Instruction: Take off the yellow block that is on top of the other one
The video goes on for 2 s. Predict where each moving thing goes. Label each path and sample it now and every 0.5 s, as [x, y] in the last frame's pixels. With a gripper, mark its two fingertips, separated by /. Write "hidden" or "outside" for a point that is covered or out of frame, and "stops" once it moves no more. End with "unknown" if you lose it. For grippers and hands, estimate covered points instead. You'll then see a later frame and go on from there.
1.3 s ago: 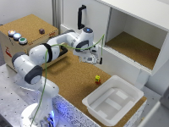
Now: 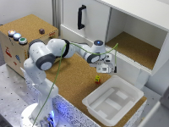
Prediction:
gripper: [107, 69]/[99, 69] [108, 71]/[104, 70] [108, 75]/[108, 75] [107, 77]/[107, 77] [103, 76]/[103, 76]

